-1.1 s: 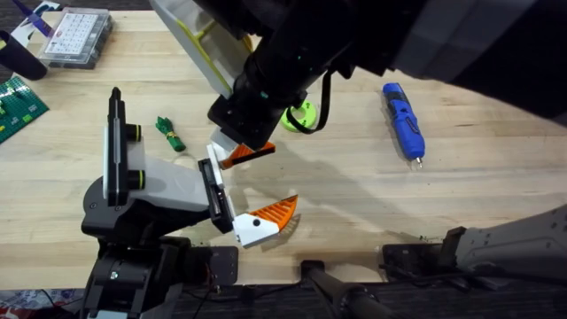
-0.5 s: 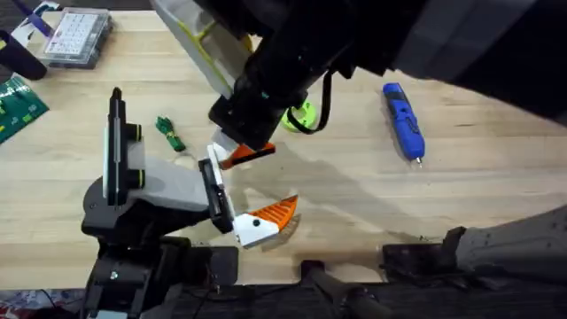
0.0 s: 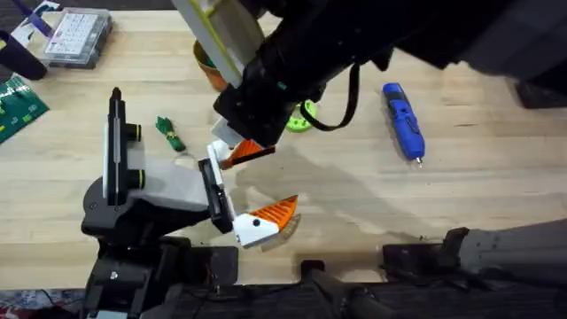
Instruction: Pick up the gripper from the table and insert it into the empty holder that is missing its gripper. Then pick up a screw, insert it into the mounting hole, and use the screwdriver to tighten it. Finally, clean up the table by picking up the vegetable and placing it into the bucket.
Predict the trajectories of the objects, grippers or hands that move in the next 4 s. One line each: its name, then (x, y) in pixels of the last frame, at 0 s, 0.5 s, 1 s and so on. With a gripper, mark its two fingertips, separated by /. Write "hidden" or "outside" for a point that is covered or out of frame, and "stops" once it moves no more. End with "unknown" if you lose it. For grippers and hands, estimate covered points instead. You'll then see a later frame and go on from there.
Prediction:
right gripper: (225, 71)/(239, 53) (225, 71)/(239, 53) (225, 71)/(239, 53) (221, 71)/(235, 53) (215, 72)/(232, 52) (212, 76)/(235, 49) (211, 76)/(236, 48) (210, 77)/(235, 48) (206, 78)/(230, 50)

